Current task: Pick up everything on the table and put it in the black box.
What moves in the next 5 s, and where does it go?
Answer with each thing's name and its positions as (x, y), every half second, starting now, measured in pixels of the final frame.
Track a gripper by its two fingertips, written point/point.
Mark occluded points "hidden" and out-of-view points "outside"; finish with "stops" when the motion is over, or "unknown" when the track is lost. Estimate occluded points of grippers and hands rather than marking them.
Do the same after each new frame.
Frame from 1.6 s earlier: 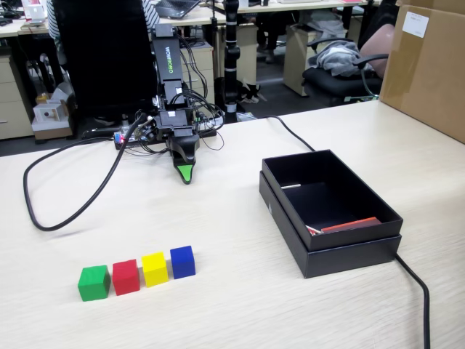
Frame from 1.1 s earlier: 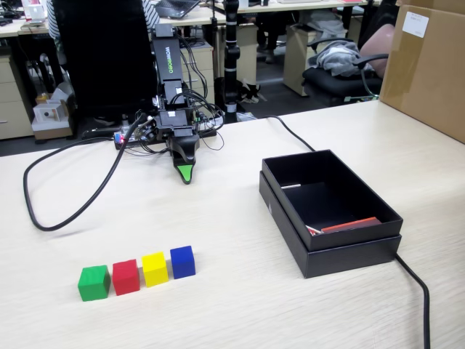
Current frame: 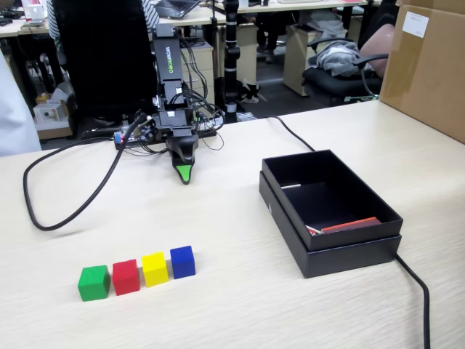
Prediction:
green cube: (94, 283) (94, 283) (94, 283) (94, 283) (93, 282) (91, 282) (153, 192) (281, 150) (322, 188) (320, 192) (320, 193)
black robot gripper: (186, 183)/(185, 163) (152, 197)/(144, 187) (117, 211)/(103, 210) (98, 248)/(81, 256) (91, 268)/(75, 280) (90, 273)/(78, 285) (149, 190)/(147, 196) (272, 151)/(284, 152) (314, 187)/(326, 191) (279, 146)/(296, 140) (173, 182)/(168, 185)

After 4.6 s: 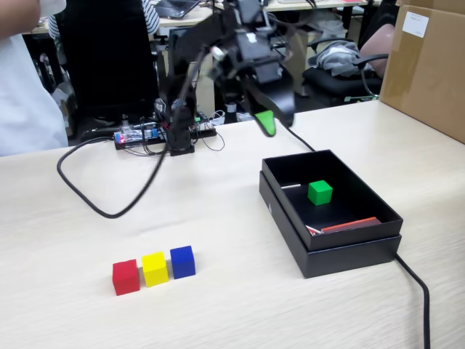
red cube: (126, 277) (126, 277) (126, 277) (126, 277) (124, 225) (222, 205) (300, 194) (300, 200) stops
black robot gripper: (271, 135)/(288, 127) (148, 193)/(137, 199) (127, 260)/(121, 271) (126, 270)/(118, 292) (125, 225)/(118, 241) (218, 205)/(223, 216) (293, 192)/(307, 200) (243, 181)/(250, 190) (189, 179)/(191, 188) (171, 231)/(171, 247) (158, 261)/(158, 280)

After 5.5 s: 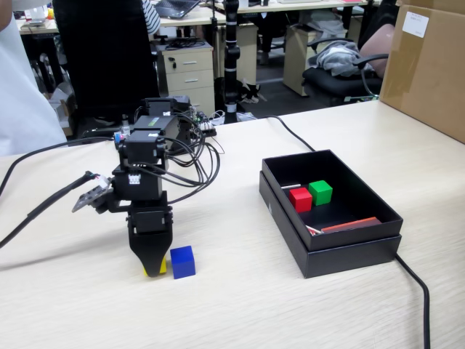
yellow cube: (154, 260) (203, 143) (320, 170) (322, 175) (323, 179) stops
blue cube: (183, 262) (183, 262) (183, 262) (183, 262) (183, 262) (183, 262) (185, 235) (273, 161) (299, 172) (302, 185) (303, 185)
black robot gripper: (154, 259)/(153, 276) (198, 146)/(207, 156) (314, 172)/(329, 175) (247, 174)/(255, 180) (191, 189)/(193, 199) (181, 250)/(182, 266) (184, 233)/(185, 247) (267, 162)/(280, 170) (291, 172)/(306, 179) (284, 168)/(303, 173) (233, 152)/(245, 147)

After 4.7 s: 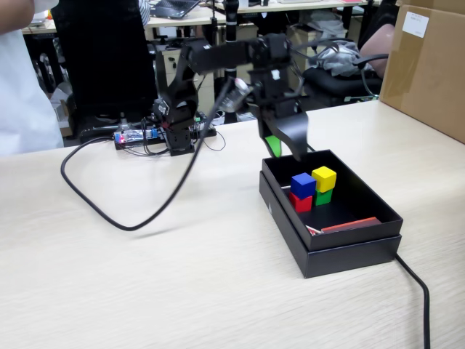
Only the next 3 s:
black robot gripper: (278, 157)/(300, 161) (203, 149)/(208, 137) (193, 174)/(197, 162) (190, 181)/(191, 164) stops

